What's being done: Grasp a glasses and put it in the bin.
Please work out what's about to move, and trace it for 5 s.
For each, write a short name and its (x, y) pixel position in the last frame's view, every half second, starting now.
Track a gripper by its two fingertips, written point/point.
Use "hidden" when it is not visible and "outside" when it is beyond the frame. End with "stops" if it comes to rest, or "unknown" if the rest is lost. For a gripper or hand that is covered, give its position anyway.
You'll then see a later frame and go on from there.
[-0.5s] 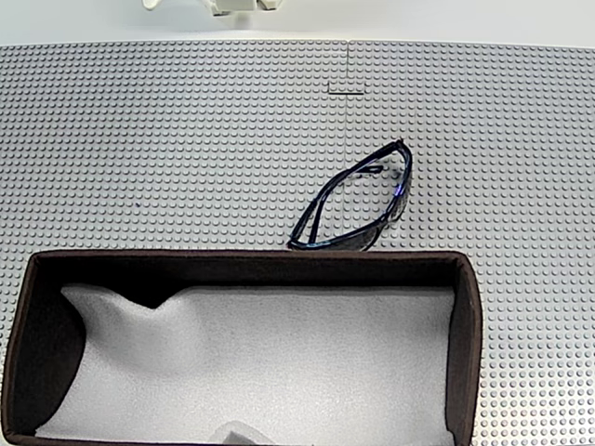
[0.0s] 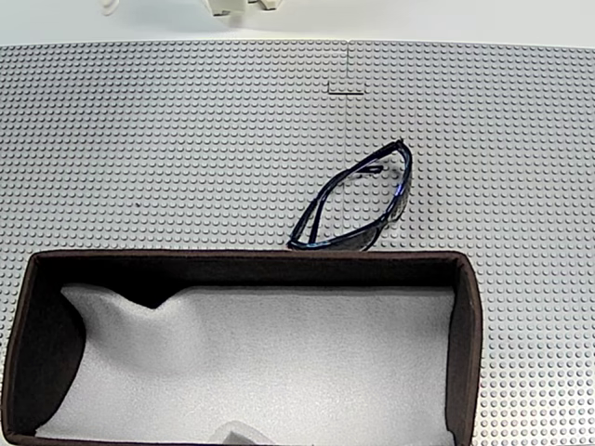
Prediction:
dark sunglasses: (358, 202) (358, 202) (358, 202) (358, 202) (358, 202) (335, 199) (296, 200) (252, 201) (213, 215) (190, 277) (183, 335)
white robot gripper: outside outside (319, 170)/(294, 155) (358, 214)/(311, 183) (386, 246)/(331, 219) (359, 228)/(339, 212) (306, 213)/(297, 201) (247, 197)/(242, 189) (193, 195)/(192, 190) (161, 247)/(160, 241) (163, 289)/(155, 299)

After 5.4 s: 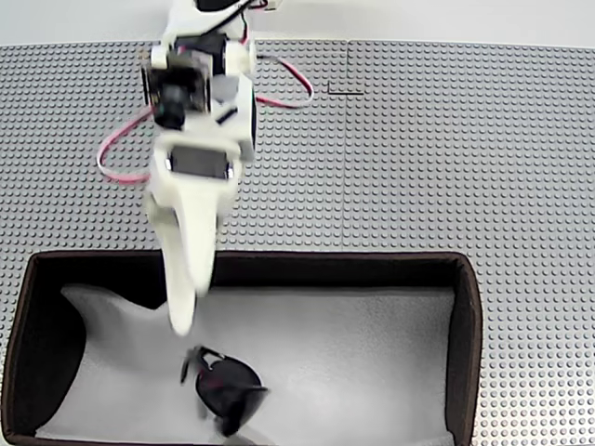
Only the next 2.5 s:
dark sunglasses: (225, 390) (286, 395) stops
white robot gripper: (201, 293)/(181, 334) (207, 335)/(186, 348) outside outside outside outside

